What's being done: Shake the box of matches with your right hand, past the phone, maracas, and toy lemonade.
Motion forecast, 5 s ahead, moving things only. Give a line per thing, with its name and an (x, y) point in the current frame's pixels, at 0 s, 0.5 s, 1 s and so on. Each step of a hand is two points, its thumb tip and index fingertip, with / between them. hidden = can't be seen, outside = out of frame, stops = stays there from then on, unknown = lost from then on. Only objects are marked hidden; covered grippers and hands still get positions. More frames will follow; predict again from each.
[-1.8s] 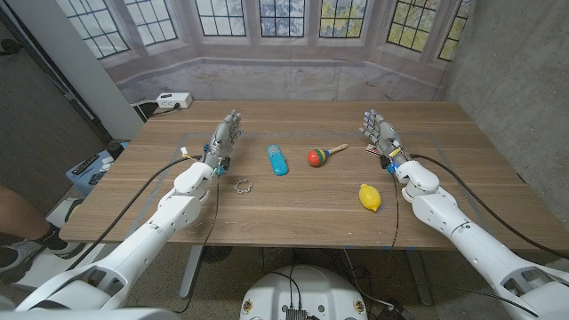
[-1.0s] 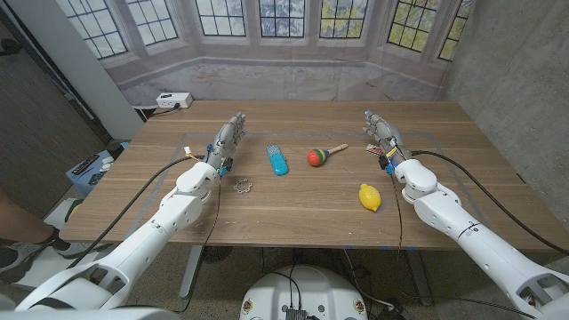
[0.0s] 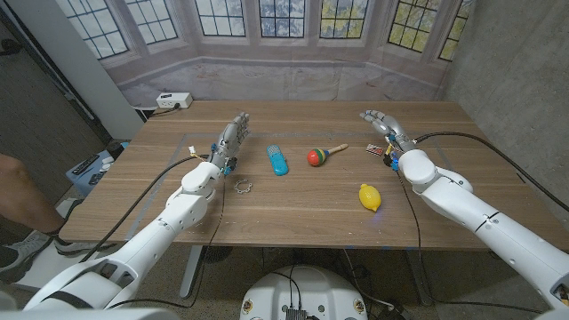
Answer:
left robot hand: (239, 120)/(244, 113) (240, 120)/(244, 113) (241, 120)/(245, 113) (245, 120)/(250, 113) (248, 121)/(252, 114) (249, 122)/(253, 114) (250, 122)/(254, 115) stops
right robot hand: (365, 118)/(360, 115) (360, 120)/(364, 114) (358, 122)/(367, 114) (362, 125)/(371, 116) (363, 131)/(373, 121) (367, 137)/(378, 127) (369, 141)/(379, 131) (369, 144)/(380, 134) (370, 147)/(381, 136) (370, 148)/(381, 138) (371, 151)/(380, 140)

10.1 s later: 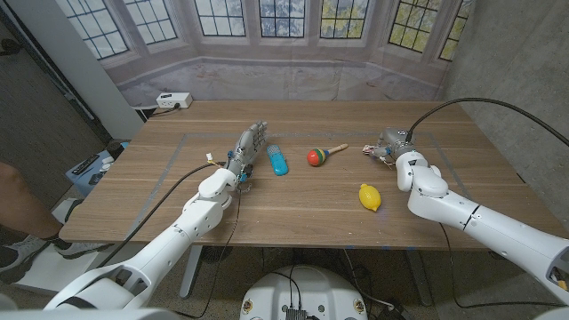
red and white matchbox: (371, 150) (369, 144) (367, 138) (364, 132) (358, 129) (352, 124) (346, 120) (341, 118) (332, 119) (319, 127) (306, 139)
left robot hand: (255, 127)/(260, 121) (254, 126)/(260, 120) (252, 125)/(258, 119) (246, 125)/(252, 118) (239, 125)/(245, 117) (238, 124)/(244, 116) stops
right robot hand: (371, 153)/(378, 145) (369, 147)/(376, 139) (368, 141)/(374, 133) (365, 137)/(372, 129) (360, 133)/(366, 125) (354, 129)/(360, 121) (347, 126)/(354, 117) (341, 124)/(348, 114) (333, 126)/(339, 115) (321, 134)/(326, 123) (308, 145)/(312, 133)

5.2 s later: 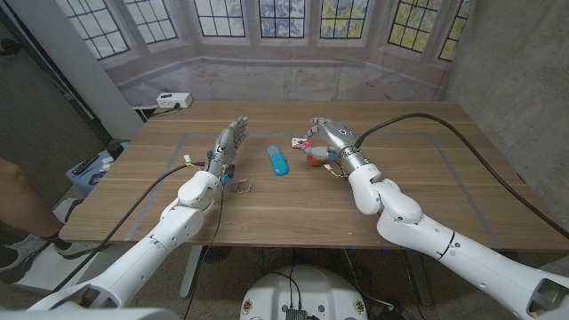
red and white matchbox: (300, 143) (291, 155) (288, 155) (298, 142) (314, 127) (331, 115) (342, 109) (342, 109) (331, 115) (317, 124) (304, 137)
right robot hand: (302, 149)/(307, 138) (294, 161)/(297, 148) (293, 161)/(294, 148) (300, 148)/(304, 137) (315, 134)/(320, 124) (332, 122)/(338, 112) (342, 116)/(349, 106) (342, 116)/(349, 105) (332, 122)/(339, 110) (319, 131)/(324, 118) (307, 143)/(310, 132)

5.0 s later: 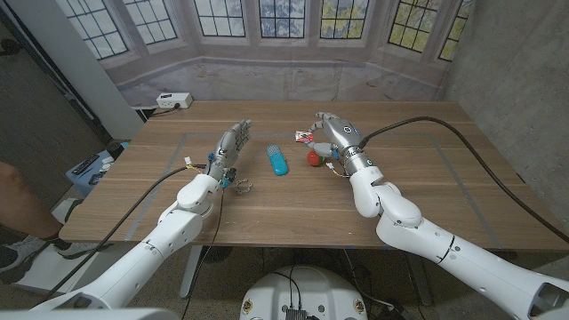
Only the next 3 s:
red and white matchbox: (304, 137) (295, 148) (294, 142) (300, 131) (309, 119) (318, 110) (326, 105)
right robot hand: (307, 143)/(310, 132) (298, 154)/(300, 142) (297, 148)/(300, 136) (302, 137)/(306, 126) (312, 127)/(316, 114) (320, 118)/(325, 106) (328, 113)/(334, 101)

